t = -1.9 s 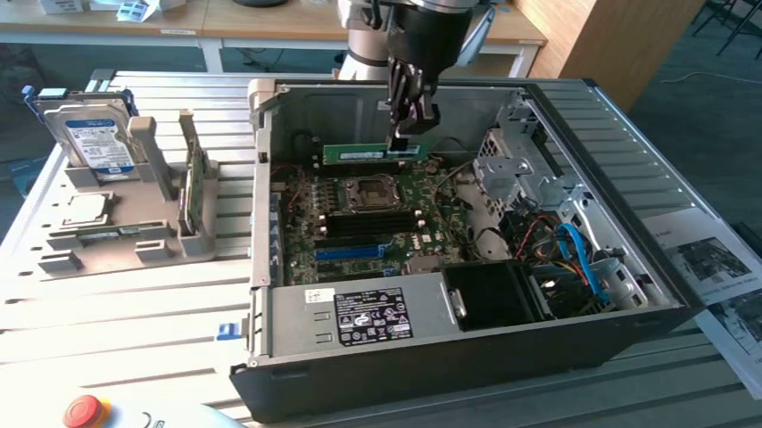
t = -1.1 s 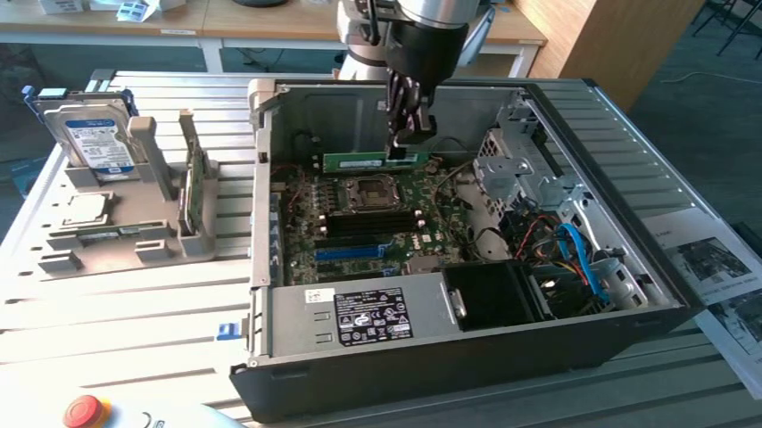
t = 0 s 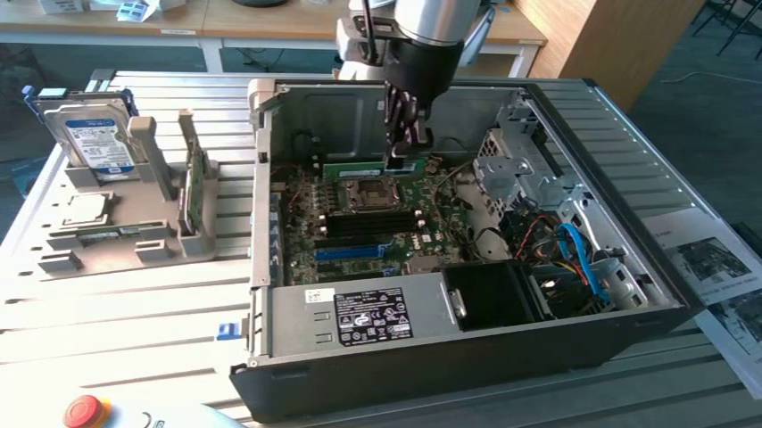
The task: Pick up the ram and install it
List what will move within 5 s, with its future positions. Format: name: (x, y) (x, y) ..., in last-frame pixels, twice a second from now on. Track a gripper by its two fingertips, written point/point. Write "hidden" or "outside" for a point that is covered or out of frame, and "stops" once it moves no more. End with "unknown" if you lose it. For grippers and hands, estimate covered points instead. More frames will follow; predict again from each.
green RAM stick: (374, 171) (374, 174) (374, 177) (373, 181) (372, 185) (372, 189) (371, 192) (371, 196) stops
gripper: (390, 165)/(391, 166) (390, 168)/(390, 169) (389, 172)/(389, 173) (388, 176)/(389, 177) (388, 179)/(388, 180) (387, 183)/(387, 184) (386, 187)/(387, 188) (386, 190)/(386, 191) stops

